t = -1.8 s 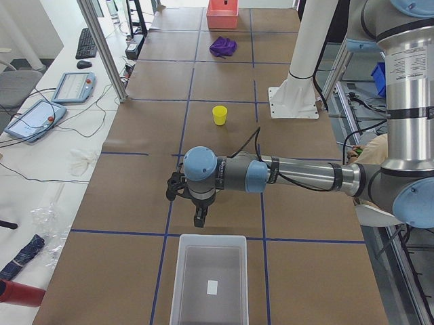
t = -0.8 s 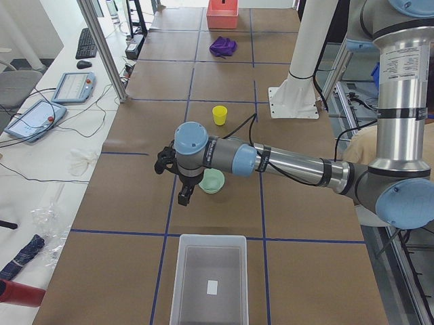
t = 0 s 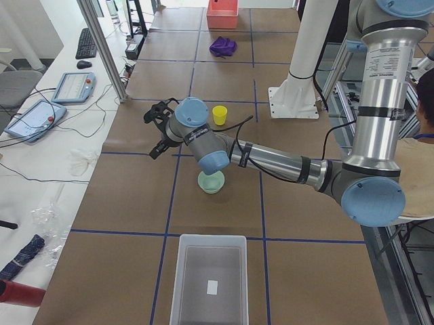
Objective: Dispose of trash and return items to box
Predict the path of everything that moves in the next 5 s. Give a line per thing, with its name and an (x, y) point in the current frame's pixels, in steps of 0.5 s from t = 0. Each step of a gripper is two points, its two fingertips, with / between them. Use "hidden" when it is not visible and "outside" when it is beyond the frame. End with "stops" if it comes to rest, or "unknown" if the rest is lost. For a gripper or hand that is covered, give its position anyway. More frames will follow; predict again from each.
yellow cup: (220, 115) (220, 115) (220, 115) (219, 113) (218, 110) (216, 111) (198, 153) (179, 195) (187, 228) (211, 254) (218, 257)
robot's left gripper: (155, 155)/(172, 140) (179, 138)/(189, 123) (209, 120)/(211, 105) (220, 122)/(218, 111) (223, 124)/(222, 118) (216, 112)/(216, 111) (188, 122)/(189, 122) (166, 181)/(166, 181) (176, 245)/(176, 244) (205, 258)/(206, 258) (217, 260)/(218, 260)

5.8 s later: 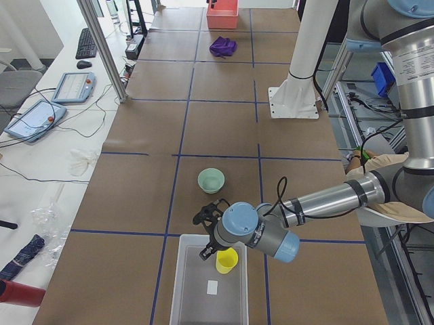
purple cloth: (222, 47) (222, 47) (222, 47) (222, 47) (222, 47) (217, 36) (216, 26) (220, 18) (223, 13) stops
robot's left gripper: (205, 254)/(218, 242) (171, 222)/(189, 205) (153, 198)/(172, 183) (151, 195)/(170, 180) (151, 195)/(170, 180) (151, 195)/(170, 180) (151, 195)/(170, 179) (149, 192)/(168, 176) (151, 186)/(169, 170) (163, 178)/(177, 163) (189, 185)/(196, 171)
robot's right gripper: (213, 10)/(208, 5) (215, 20)/(212, 15) (221, 41)/(219, 35) (223, 54)/(220, 47) (223, 53)/(222, 51) (216, 39)/(215, 39) (211, 6)/(210, 6) outside outside (216, 6)/(213, 1) (214, 20)/(212, 14)

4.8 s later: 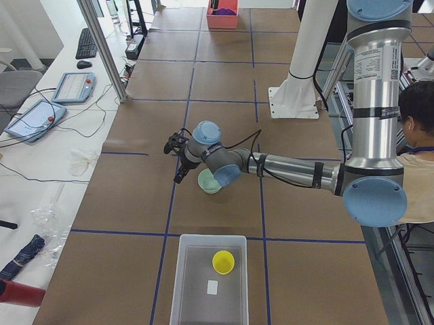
light green bowl: (211, 181) (211, 181) (211, 181) hidden hidden (201, 204) (205, 224) (211, 261) (212, 278) (211, 282) (210, 286)
robot's left gripper: (177, 181)/(187, 166) (200, 190)/(204, 179) (206, 196)/(209, 187) (210, 184)/(210, 184) (212, 174)/(212, 174) (196, 191)/(196, 191) (190, 242)/(190, 242) (198, 280)/(198, 279) (198, 288)/(199, 287) (184, 282)/(184, 282) (191, 291)/(191, 291)

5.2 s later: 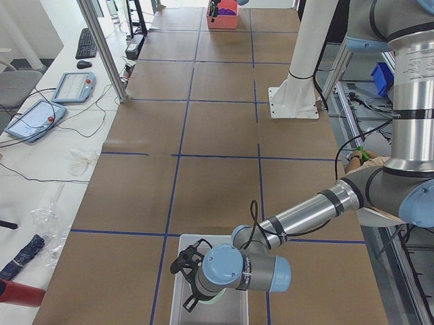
light green bowl: (210, 287) (209, 293) (208, 298) (207, 304) stops
robot's left gripper: (195, 297)/(196, 297) (199, 304)/(201, 302) (175, 284)/(190, 266) (172, 235)/(188, 213) (192, 225)/(203, 202) (201, 223)/(209, 200) (202, 232)/(209, 208) (205, 241)/(210, 214) (209, 243)/(213, 217) stops
robot's right gripper: (213, 24)/(211, 18) (213, 24)/(211, 18) (213, 24)/(211, 18) (215, 18)/(212, 13) (224, 8)/(222, 3) stops

